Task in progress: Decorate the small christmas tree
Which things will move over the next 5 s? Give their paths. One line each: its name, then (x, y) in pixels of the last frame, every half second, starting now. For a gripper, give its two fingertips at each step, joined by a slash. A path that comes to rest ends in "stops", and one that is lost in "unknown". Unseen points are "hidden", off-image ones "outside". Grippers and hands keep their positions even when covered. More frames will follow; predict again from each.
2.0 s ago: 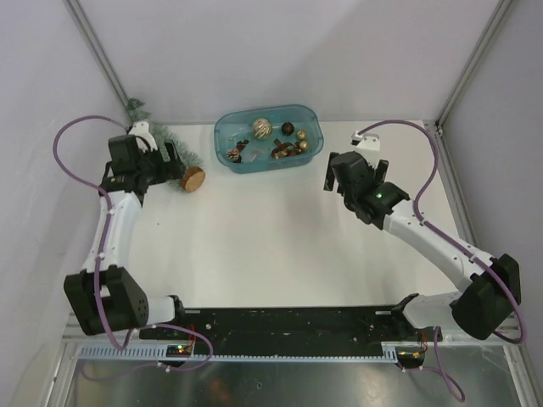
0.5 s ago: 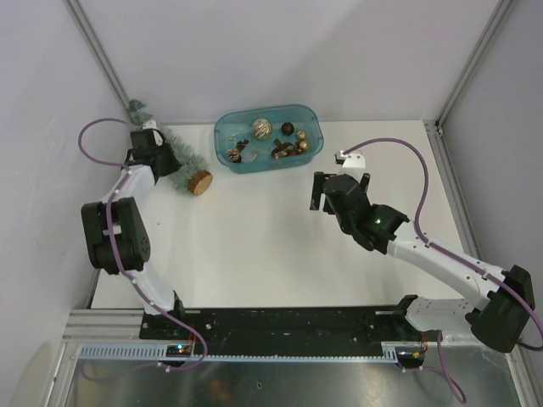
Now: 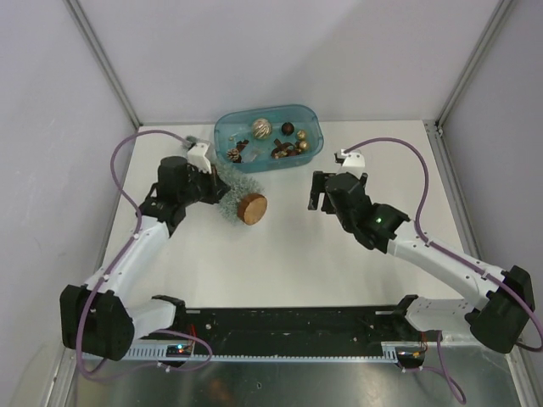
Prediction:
small frosted christmas tree: (227, 185) (258, 208) (276, 233) (282, 240) (283, 233) (285, 232) (286, 232) (286, 232) (288, 228) (292, 207) (293, 196)
robot's left gripper: (229, 186)/(229, 186) (271, 214)/(271, 214) (251, 213)/(272, 227) (239, 218)/(261, 222) (259, 214)/(261, 215) (275, 186)/(275, 186) (250, 185)/(271, 193) (249, 205)/(265, 206) (262, 205)/(262, 205) (282, 175)/(282, 175) (288, 172)/(288, 172)
robot's right gripper: (313, 192)/(341, 192) (326, 181)/(353, 186) (325, 181)/(351, 186) (321, 184)/(348, 188) (321, 184)/(348, 188) (323, 182)/(350, 187) (325, 181)/(352, 185) stops

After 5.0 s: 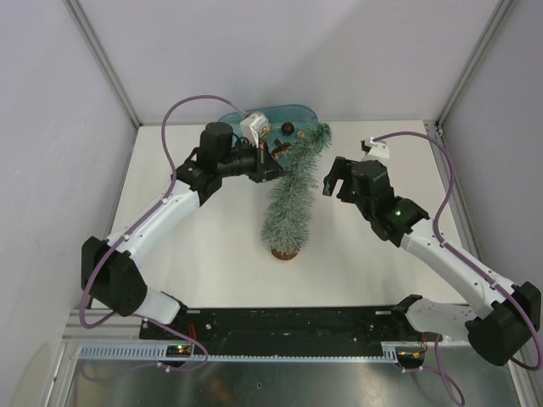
teal plastic ornament tray: (268, 138) (268, 138) (268, 138) (268, 138) (269, 137) (270, 135) (270, 134) (269, 138) (262, 148) (254, 160) (248, 169)
wire lights with clear battery box: hidden hidden (251, 155) (251, 155) (251, 154) (251, 151) (253, 150) hidden hidden hidden (234, 188)
large ribbed gold bauble: (261, 128) (261, 128) (261, 128) (261, 128) (262, 126) (264, 124) (265, 123) (262, 128) (255, 138) (245, 150) (239, 158)
robot's left gripper: (288, 172)/(288, 172) (282, 179)/(285, 181) (271, 193)/(285, 202) (233, 173)/(250, 178) (229, 169)/(250, 165) (230, 153)/(251, 148) (238, 133)/(259, 129) (246, 154)/(260, 154) (240, 173)/(251, 176) (225, 189)/(235, 194) (215, 184)/(226, 189)

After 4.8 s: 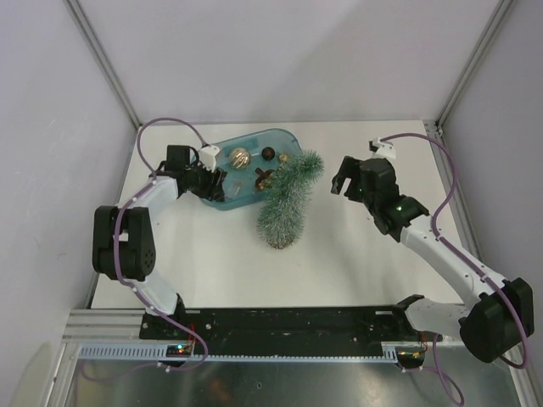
robot's left gripper: (213, 189)/(224, 194) (212, 169)/(228, 176) (211, 159)/(227, 166) (220, 165)/(231, 173) (233, 177)/(244, 189) (240, 180)/(240, 180) (238, 156)/(238, 156) (235, 149)/(248, 161) (242, 135)/(254, 150) (251, 139)/(260, 153) (257, 148)/(263, 159)
robot's right gripper: (335, 179)/(361, 185) (315, 176)/(338, 181) (299, 163)/(319, 169) (297, 167)/(316, 173) (300, 172)/(316, 177) (302, 175)/(317, 179) (305, 169)/(320, 174) (307, 172)/(322, 177) stops

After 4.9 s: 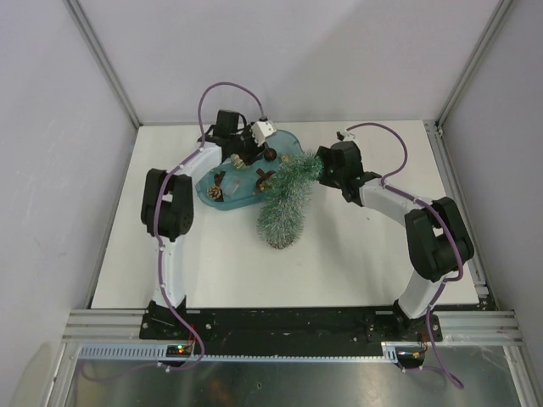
wire lights with clear battery box: (232, 187) (232, 187) (232, 187) (231, 187) (231, 187) (231, 187) (231, 187) (186, 164) (157, 144) hidden (231, 189)
robot's left gripper: (257, 147)/(263, 157) (259, 154)/(259, 155) (260, 147)/(260, 147) (245, 109)/(245, 109) (217, 80)/(217, 80) (186, 44)/(186, 44) (137, 36)/(137, 36) (116, 65)/(116, 65) (129, 71)/(129, 71) (130, 70)/(130, 70) (93, 46)/(156, 89)
robot's right gripper: (308, 171)/(323, 176) (308, 172)/(323, 177) (309, 175)/(323, 180) (312, 167)/(326, 171) (322, 158)/(337, 162) (360, 135)/(382, 141) (263, 175)/(297, 152) (172, 189)/(202, 159) (160, 163)/(189, 138) (171, 150)/(174, 147) (176, 135)/(176, 135)

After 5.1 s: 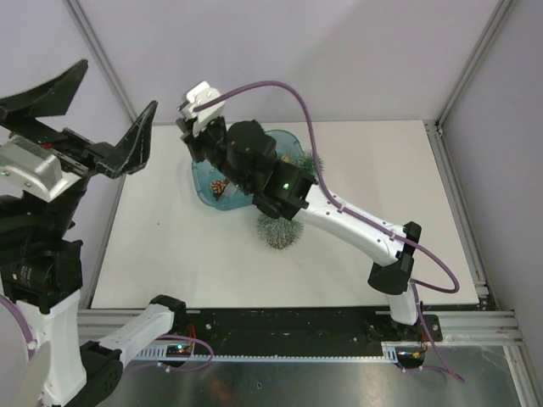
wire lights with clear battery box: (231, 189) (240, 192) (238, 190) (238, 190) (231, 185) (207, 186) (218, 214) (227, 243) (232, 247) (234, 239) (236, 229)
robot's left gripper: (94, 56)/(156, 93) (177, 142)/(211, 160) (230, 171)/(248, 195) (243, 177)/(244, 178) (219, 126)/(219, 126) (209, 125)/(209, 125) (223, 186)/(223, 186) (231, 208)/(231, 208) (237, 214)/(237, 214) (239, 198)/(239, 198) (242, 179)/(244, 181)
robot's right gripper: (179, 120)/(179, 120) (188, 76)/(188, 76) (195, 67)/(195, 67) (196, 66)/(196, 66) (215, 64)/(215, 64) (261, 41)/(261, 41) (245, 96)/(245, 96) (252, 110)/(252, 110) (286, 96)/(286, 96) (318, 64)/(318, 64) (329, 54)/(329, 54)

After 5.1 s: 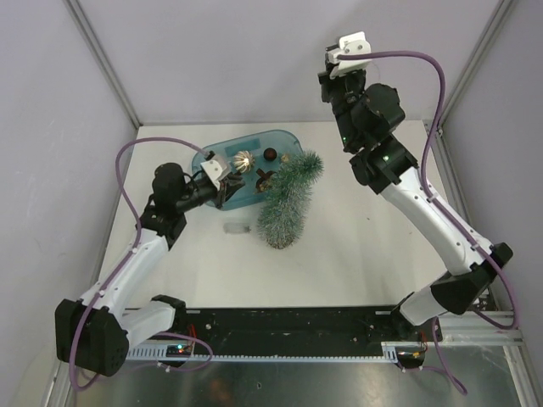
robot's left gripper: (243, 179)/(245, 182) (242, 181)/(251, 195) (247, 206)/(256, 229) (247, 143)/(259, 166) (266, 165)/(269, 184) (270, 162)/(274, 178) (275, 170)/(276, 174) (276, 169)/(277, 176) (264, 168)/(272, 195) (240, 140)/(253, 167) (251, 133)/(259, 155)
robot's right gripper: (329, 54)/(329, 54) (320, 49)/(320, 49) (311, 52)/(311, 52) (314, 45)/(314, 45) (310, 42)/(310, 42) (305, 47)/(305, 47) (303, 48)/(303, 48) (285, 56)/(285, 56) (277, 46)/(277, 46) (253, 54)/(253, 54) (225, 71)/(225, 71)

